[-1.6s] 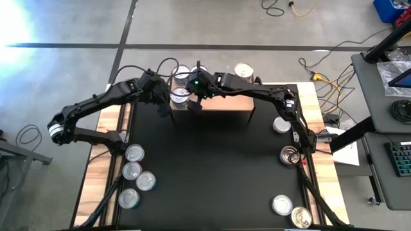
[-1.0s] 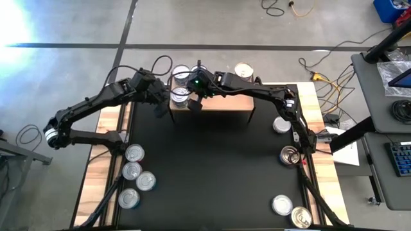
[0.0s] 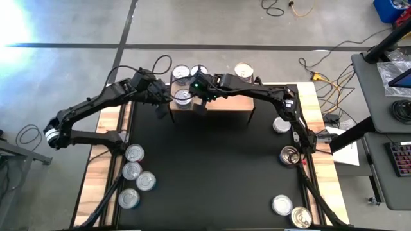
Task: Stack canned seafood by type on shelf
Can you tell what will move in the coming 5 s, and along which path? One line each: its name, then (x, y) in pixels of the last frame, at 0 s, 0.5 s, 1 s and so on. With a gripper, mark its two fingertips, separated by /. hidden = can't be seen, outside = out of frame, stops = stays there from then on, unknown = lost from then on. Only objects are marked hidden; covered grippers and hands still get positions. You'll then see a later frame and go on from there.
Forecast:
silver pull-tab can: (184, 99) (183, 99) (183, 99) (183, 99) (183, 99) (190, 99) (207, 96) (218, 85) (221, 77) stops
left gripper: (173, 99)/(171, 101) (169, 100)/(167, 102) (164, 101)/(163, 103) (160, 104)/(159, 105) (158, 106)/(156, 107) (157, 105)/(155, 107) (156, 105)/(155, 107) (154, 107)/(153, 108) (153, 107)/(152, 109) (155, 110)/(154, 112) (161, 113)/(159, 115)
right gripper: (189, 94)/(190, 105) (186, 93)/(187, 106) (183, 92)/(184, 106) (181, 92)/(182, 107) (181, 92)/(182, 107) (189, 92)/(188, 107) (207, 89)/(204, 104) (219, 78)/(215, 93) (222, 70)/(216, 84) (223, 69)/(217, 84) (220, 85)/(216, 101)

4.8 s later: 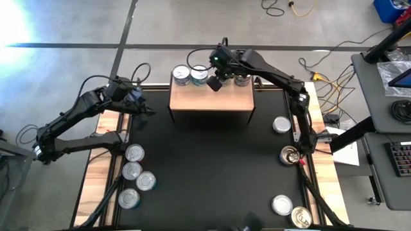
gold-lidded can: (290, 156) (290, 156) (290, 156) (285, 157) (280, 157) hidden (201, 180) stops
left gripper: (157, 112)/(155, 114) (166, 115)/(165, 117) (179, 117)/(179, 119) (171, 121)/(170, 123) (163, 125)/(162, 127) (173, 135)/(172, 137) (164, 148)/(163, 151) (158, 180)/(155, 182) (161, 193)/(158, 194) (170, 190)/(167, 191) (179, 182)/(177, 184)
right gripper: (223, 68)/(218, 85) (214, 110)/(214, 126) (238, 169)/(248, 181) (254, 162)/(262, 175) (269, 154)/(276, 168) (228, 158)/(234, 173) (200, 173)/(195, 187) (203, 176)/(198, 191) (204, 176)/(199, 191) stops

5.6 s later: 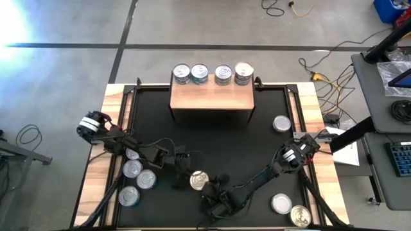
gold-lidded can: (199, 180) (200, 182) (201, 182) (201, 182) (202, 182) (201, 179) (201, 177) (204, 157) (219, 125) (231, 104) (233, 99)
left gripper: (190, 172)/(189, 175) (194, 173)/(192, 176) (195, 174)/(194, 176) (196, 174)/(194, 177) (196, 174)/(194, 177) (196, 174)/(194, 177) (195, 173)/(193, 176) (189, 156)/(188, 158) (184, 143)/(183, 146) (194, 128)/(193, 131) (209, 116)/(208, 119)
right gripper: (207, 179)/(196, 189) (207, 178)/(196, 189) (208, 179)/(197, 190) (209, 179)/(198, 190) (209, 178)/(198, 189) (209, 175)/(198, 187) (208, 173)/(198, 185) (210, 151)/(202, 166) (220, 117)/(219, 133) (230, 96)/(231, 112) (232, 91)/(233, 107)

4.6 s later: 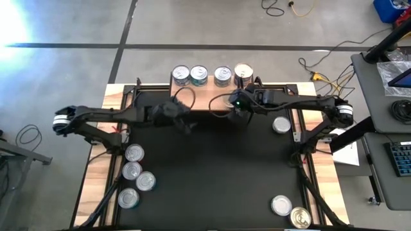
gold-lidded can: (232, 101) (234, 98) (233, 100) (232, 100) (232, 100) (231, 100) (231, 100) (236, 97) (240, 96) stops
left gripper: (197, 123)/(196, 126) (213, 114)/(211, 117) (222, 102)/(221, 105) (228, 101)/(226, 104) (229, 100)/(227, 102) (219, 87)/(218, 89) (199, 76)/(199, 78) (167, 71)/(167, 73) (146, 68)/(146, 70) stops
right gripper: (231, 94)/(232, 110) (232, 90)/(233, 107) (232, 92)/(233, 108) (232, 92)/(233, 108) (238, 92)/(238, 108) (234, 92)/(235, 108) (232, 92)/(233, 108) (236, 89)/(236, 105) (239, 88)/(239, 104) (241, 87)/(240, 104) (241, 96)/(241, 114)

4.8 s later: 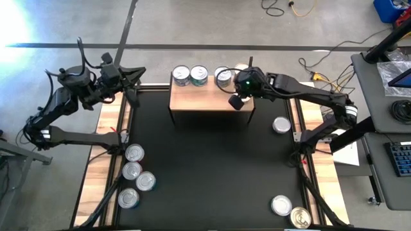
gold-lidded can: (301, 218) (301, 218) (301, 218) (295, 214) (267, 198) (238, 182) (222, 172) stops
plain silver can: (281, 205) (281, 205) hidden hidden hidden hidden hidden (236, 160) stops
left gripper: (146, 68)/(146, 70) (150, 68)/(150, 70) (154, 68)/(154, 70) (157, 71)/(157, 73) (157, 80)/(157, 82) (158, 90)/(158, 92) (160, 111)/(159, 113) (164, 147)/(163, 150) (178, 159)/(176, 161) (194, 164)/(192, 167) (210, 170)/(208, 172)
right gripper: (242, 86)/(241, 105) (238, 112)/(241, 129) (258, 164)/(267, 177) (269, 203)/(284, 212) (249, 188)/(260, 200) (229, 173)/(237, 188) (219, 164)/(225, 180) (226, 164)/(230, 180) (231, 170)/(233, 185) (236, 177)/(234, 190) (241, 184)/(236, 196)

